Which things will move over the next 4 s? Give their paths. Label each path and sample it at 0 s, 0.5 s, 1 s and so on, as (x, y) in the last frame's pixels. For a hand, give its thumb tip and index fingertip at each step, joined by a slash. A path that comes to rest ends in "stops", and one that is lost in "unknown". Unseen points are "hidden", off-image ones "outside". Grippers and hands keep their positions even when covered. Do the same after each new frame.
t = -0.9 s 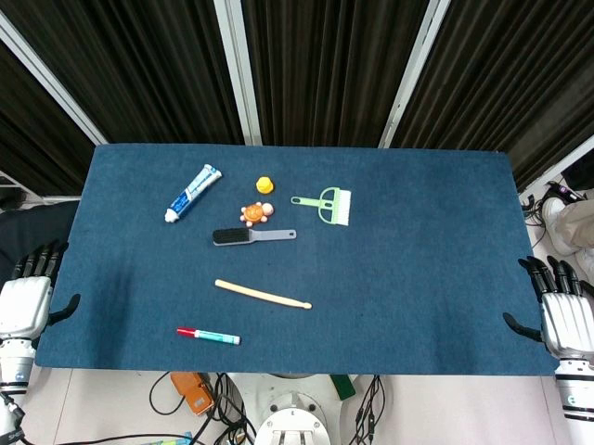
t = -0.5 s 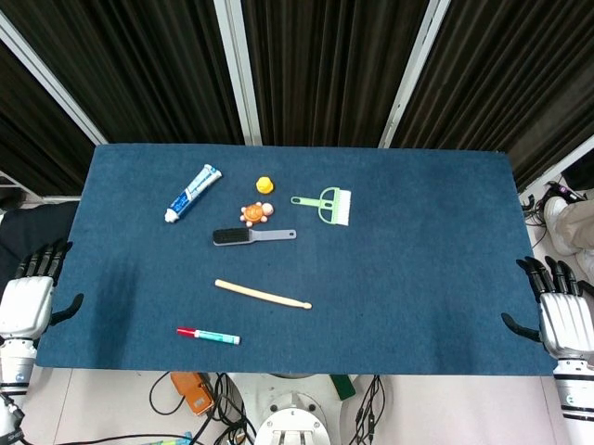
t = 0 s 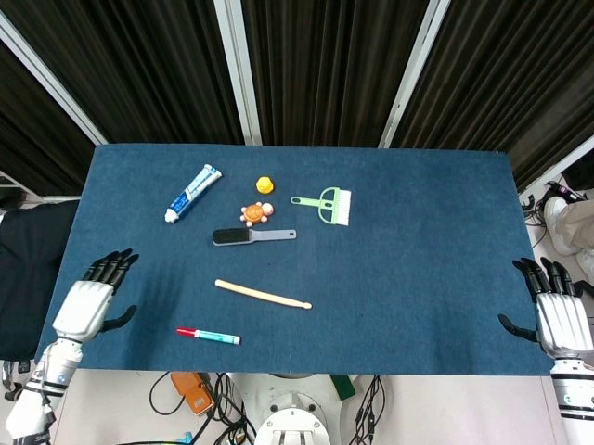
left robot hand: (135, 307)/(138, 256) (200, 313)/(211, 273) (245, 314)/(262, 284) (259, 306)/(272, 283) (256, 297)/(267, 279) (251, 296)/(259, 282) (247, 296)/(254, 284) (244, 296)/(250, 287) (244, 296)/(247, 287)

